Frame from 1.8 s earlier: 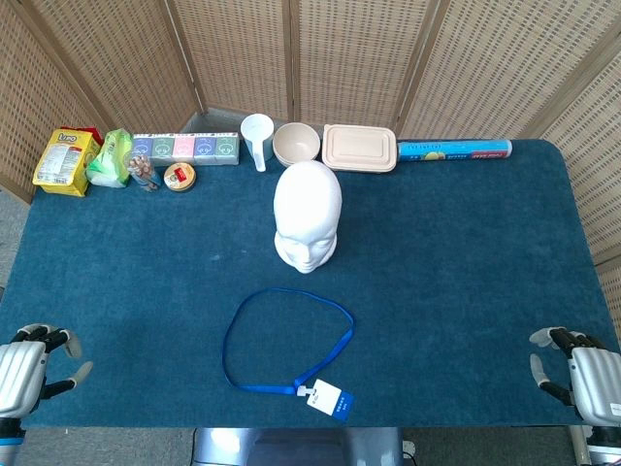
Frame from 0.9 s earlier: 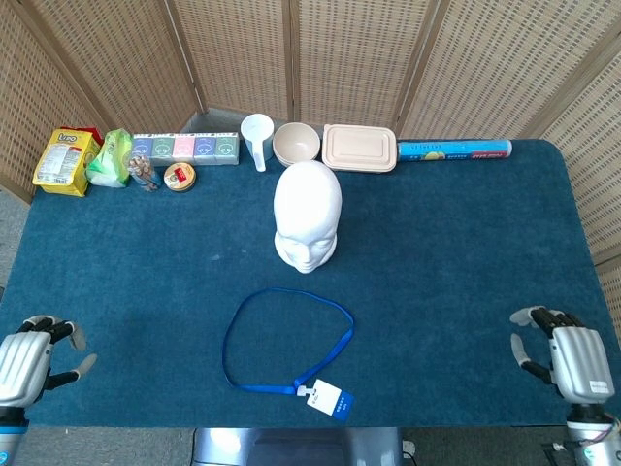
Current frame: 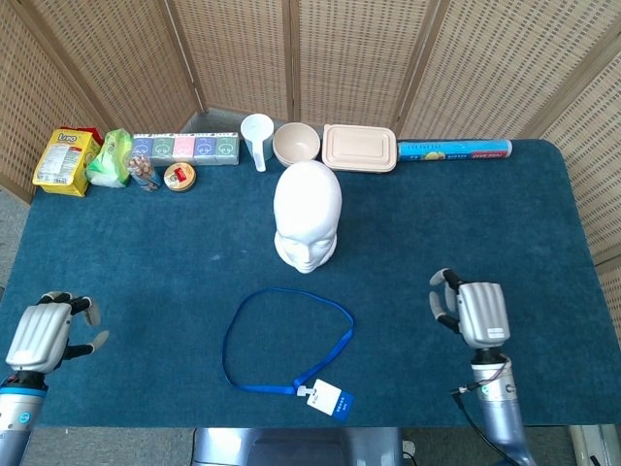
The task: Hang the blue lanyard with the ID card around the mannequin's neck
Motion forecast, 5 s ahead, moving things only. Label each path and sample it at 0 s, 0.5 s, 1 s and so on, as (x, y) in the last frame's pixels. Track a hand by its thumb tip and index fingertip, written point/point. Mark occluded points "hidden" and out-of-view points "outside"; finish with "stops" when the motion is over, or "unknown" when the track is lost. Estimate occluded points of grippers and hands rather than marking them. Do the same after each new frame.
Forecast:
left robot hand: (107, 332)/(96, 324) (107, 326)/(97, 317) (116, 317)/(106, 308) (135, 316)/(126, 306) (145, 319)/(138, 307) stops
right robot hand: (432, 292)/(432, 282) (403, 306)/(404, 298) (379, 320)/(383, 308) (368, 324)/(372, 310) (358, 324)/(361, 310) (349, 323)/(352, 309) (346, 321)/(349, 307) (341, 316)/(344, 302) (344, 311)/(346, 301) (347, 306)/(349, 301) (347, 306)/(349, 302)

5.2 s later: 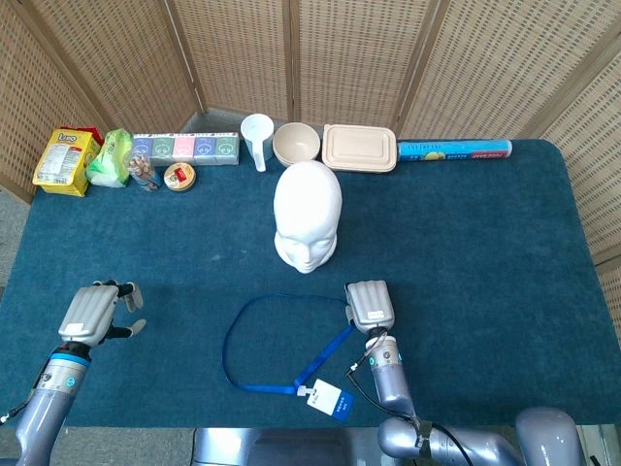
left robot hand: (145, 320)/(140, 307) (164, 311)/(160, 295) (215, 310)/(213, 295) (233, 310)/(232, 297) (245, 311)/(244, 299) (252, 311)/(251, 299) (253, 309)/(252, 297) (250, 308)/(249, 296) (250, 305)/(250, 295) (250, 301)/(250, 295) (249, 298)/(249, 294)

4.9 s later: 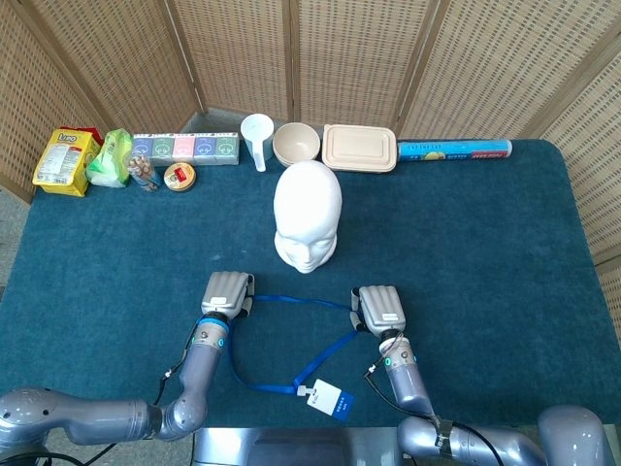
blue lanyard with ID card: (296, 357) (294, 354) (293, 347) (298, 322) (301, 277) (301, 252) (301, 237) (303, 230) (305, 223) stops
left robot hand: (250, 299)/(250, 295) (244, 293)/(245, 289) (239, 284)/(240, 281) (236, 265)/(238, 261) (229, 239)/(232, 235) (221, 214)/(224, 210) (221, 192)/(224, 188) (229, 177)/(232, 173) (235, 165)/(238, 161) (236, 158)/(238, 153) (238, 165)/(238, 158)
right robot hand: (352, 313)/(355, 310) (347, 314)/(349, 310) (343, 305)/(346, 301) (351, 279)/(353, 275) (369, 247)/(371, 243) (378, 219)/(380, 215) (377, 196)/(379, 192) (369, 181)/(372, 178) (368, 166)/(371, 163) (370, 154)/(372, 150) (369, 155)/(371, 151)

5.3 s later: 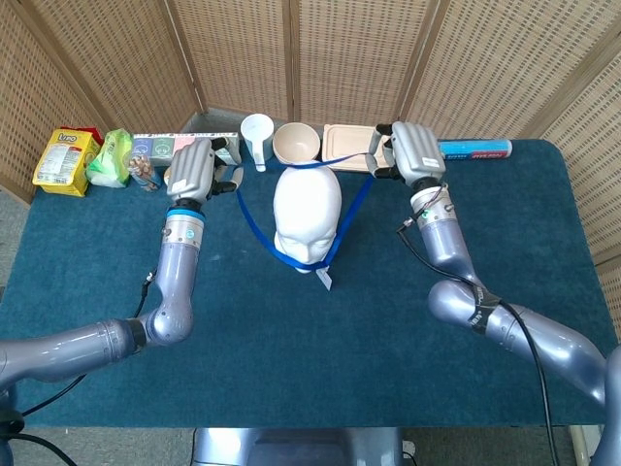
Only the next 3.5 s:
blue lanyard with ID card: (306, 220) (305, 230) (297, 250) stops
left robot hand: (240, 169)/(238, 161) (251, 185)/(242, 150) (255, 192)/(238, 144) (229, 213)/(214, 160) (170, 263)/(157, 211) (104, 310)/(89, 259) (74, 344)/(55, 294) (72, 369)/(53, 318)
right robot hand: (368, 155)/(371, 151) (362, 152)/(369, 147) (362, 150)/(373, 139) (397, 153)/(403, 141) (450, 205)/(457, 187) (492, 267)/(502, 245) (527, 311)/(540, 289) (548, 340)/(565, 317)

